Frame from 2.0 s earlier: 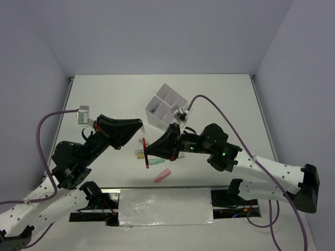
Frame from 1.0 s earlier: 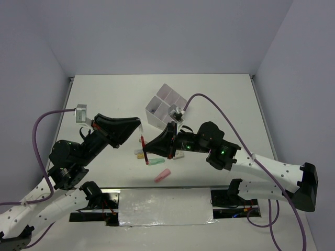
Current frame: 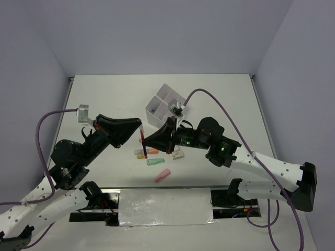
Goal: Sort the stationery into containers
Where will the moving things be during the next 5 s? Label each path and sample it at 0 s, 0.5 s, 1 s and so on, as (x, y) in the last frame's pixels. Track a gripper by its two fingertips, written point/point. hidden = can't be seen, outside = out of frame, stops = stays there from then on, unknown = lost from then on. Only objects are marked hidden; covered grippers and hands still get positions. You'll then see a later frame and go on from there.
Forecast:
red pen: (144, 144) (147, 141) (151, 143) (153, 143) (153, 141) stops
clear pen cap: (141, 127) (145, 127) (146, 129) (148, 129) stops
robot's left gripper: (140, 119)/(140, 121) (145, 120)/(146, 121) (144, 123)/(145, 125) (147, 123)/(148, 125) stops
robot's right gripper: (142, 141)/(142, 141) (146, 139)/(146, 139) (151, 139)/(151, 139) stops

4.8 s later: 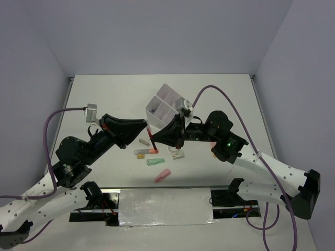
clear pen cap: (148, 127) (150, 130) (153, 131) (152, 130) (147, 128) (145, 128) (143, 128) (143, 128) (143, 129) stops
robot's left gripper: (146, 122)/(147, 123) (147, 125)/(148, 127) (148, 126)/(154, 137) (148, 132)/(151, 148) (148, 124)/(153, 141) (150, 124)/(154, 139) (149, 125)/(153, 136) (149, 125)/(154, 137) (147, 123)/(153, 139) (147, 122)/(153, 134) (150, 127)/(151, 130)

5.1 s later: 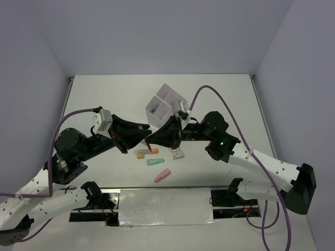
clear pen cap: (142, 131) (143, 131) (143, 131) (143, 131) (144, 129) (144, 128) (143, 126) (145, 124) (148, 124) stops
robot's left gripper: (150, 127)/(152, 130) (152, 126)/(153, 130) (152, 127)/(153, 130) (153, 127)/(154, 130) (153, 124)/(155, 127) (151, 124)/(152, 127) (147, 118)/(156, 136) (146, 118)/(153, 138) (152, 127)/(156, 139) (151, 128)/(154, 137) (151, 131)/(152, 133)
robot's right gripper: (146, 140)/(146, 140) (148, 138)/(148, 138) (147, 141)/(147, 141) (147, 140)/(147, 140) (147, 139)/(147, 139) (147, 138)/(147, 138) (147, 137)/(147, 137) (148, 134)/(148, 134) (151, 134)/(151, 134) stops

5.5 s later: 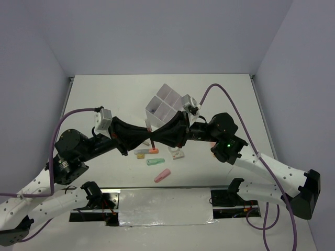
robot's left gripper: (152, 131)/(152, 132) (153, 131)/(153, 132) (154, 131)/(154, 132) (150, 123)/(157, 142) (136, 112)/(148, 129) (151, 114)/(159, 129) (150, 115)/(157, 129) (153, 119)/(156, 126) (155, 124)/(155, 125) (155, 122)/(156, 123) (156, 121)/(157, 121)
robot's right gripper: (150, 138)/(150, 134) (149, 144)/(149, 133) (147, 140)/(147, 139) (147, 141)/(147, 139) (148, 141)/(148, 139) (149, 145)/(149, 143) (148, 146)/(148, 144) (148, 146)/(148, 144) (148, 145)/(148, 143) (149, 143)/(149, 142) (150, 141)/(150, 140)

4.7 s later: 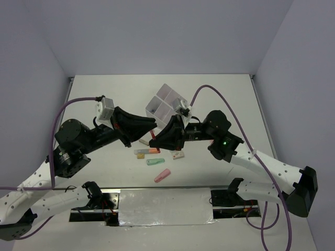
red pen: (155, 140) (155, 137) (155, 134) (156, 133) (157, 132) (156, 123) (153, 106) (153, 95) (153, 93) (153, 103) (154, 110)
clear pen cap: (150, 128) (150, 125) (150, 122) (150, 121) (151, 121) (153, 112) (150, 95) (152, 83) (152, 82) (155, 96) (157, 107)
robot's left gripper: (156, 122)/(156, 123) (156, 119)/(156, 120) (156, 117)/(156, 118) (156, 116)/(157, 116) (158, 118)/(158, 118) (148, 121)/(160, 132) (115, 118)/(132, 127) (106, 139)/(122, 150) (107, 140)/(122, 152) stops
robot's right gripper: (149, 143)/(149, 142) (149, 140)/(149, 138) (150, 137)/(150, 136) (150, 135)/(150, 134) (151, 136)/(151, 134) (151, 125)/(151, 124) (148, 106)/(149, 105) (149, 90)/(150, 89) (148, 94)/(149, 93) (149, 96)/(151, 95) (148, 99)/(153, 94)

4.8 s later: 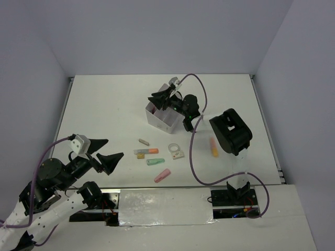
clear tape roll: (174, 148) (174, 148) (174, 148) hidden (175, 150) hidden (165, 98) (162, 102) (162, 109) (161, 109) hidden
robot's left gripper: (108, 140)/(123, 153) (107, 139)/(122, 151) (87, 135)/(108, 133) (85, 133)/(105, 131) (88, 133)/(108, 131) (89, 132)/(109, 131) (89, 132)/(109, 131) (90, 132)/(110, 132) stops
robot's right gripper: (149, 98)/(152, 94) (153, 93)/(161, 87) (165, 139)/(171, 136) (171, 152)/(175, 149) (169, 148)/(170, 148) (168, 136)/(168, 136) (165, 99)/(165, 99) (160, 103)/(160, 103) (160, 109)/(160, 109) stops

